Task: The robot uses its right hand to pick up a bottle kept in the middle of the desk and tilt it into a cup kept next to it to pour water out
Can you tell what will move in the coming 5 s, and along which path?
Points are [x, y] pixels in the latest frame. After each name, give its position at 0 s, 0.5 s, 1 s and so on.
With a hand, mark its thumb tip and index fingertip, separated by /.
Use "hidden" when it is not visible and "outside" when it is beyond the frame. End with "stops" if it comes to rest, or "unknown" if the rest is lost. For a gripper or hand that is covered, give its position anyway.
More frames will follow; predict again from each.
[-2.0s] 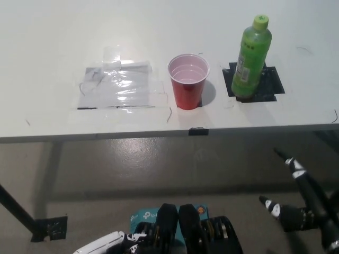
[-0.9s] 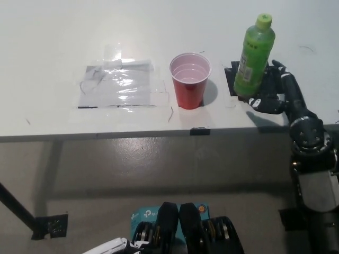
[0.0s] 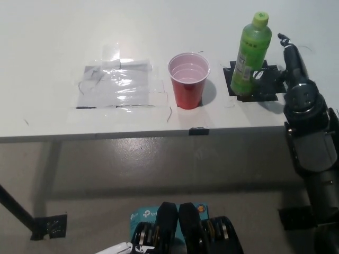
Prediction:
green plastic bottle: [251, 56] [237, 57] [250, 53] [256, 50] [249, 51] [246, 55] [246, 54] [244, 46] [236, 62] [235, 64] [237, 57]
right robot hand: [250, 74]/[279, 34] [220, 72]/[246, 34] [234, 68]/[262, 36] [242, 56]/[273, 29] [238, 39]/[268, 11] [236, 36]/[262, 12] [232, 39]/[253, 13] [225, 37]/[239, 6] [216, 61]/[215, 29] [215, 70]/[205, 41] [218, 68]/[202, 43]
left robot hand: [158, 249]/[148, 253] [159, 249]/[148, 253] [163, 252]/[152, 253] stops

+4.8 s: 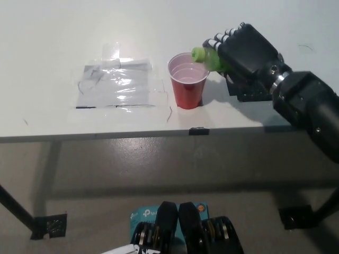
green plastic bottle: [236, 61] [238, 51] [241, 42] [246, 40] [243, 35] [243, 34] [241, 28] [247, 34] [263, 36] [267, 48] [262, 51]
right robot hand: [218, 70]/[203, 44] [218, 64]/[201, 40] [219, 59]/[201, 39] [222, 60]/[206, 42] [219, 53]/[202, 35] [218, 54]/[201, 36] [221, 39]/[206, 15] [227, 32]/[232, 1] [251, 25]/[277, 1] [258, 34]/[287, 11] [253, 37]/[282, 14]

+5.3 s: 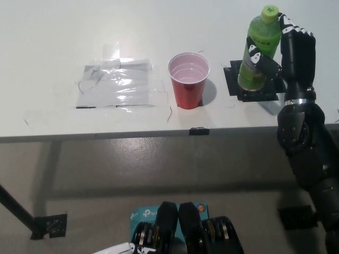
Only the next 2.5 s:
green plastic bottle: [260, 50] [257, 65] [255, 65] [261, 67] [264, 69] [265, 69]
right robot hand: [248, 38]/[278, 14] [246, 52]/[271, 13] [241, 56]/[266, 16] [247, 77]/[279, 28] [257, 94]/[288, 42] [266, 105]/[296, 48]

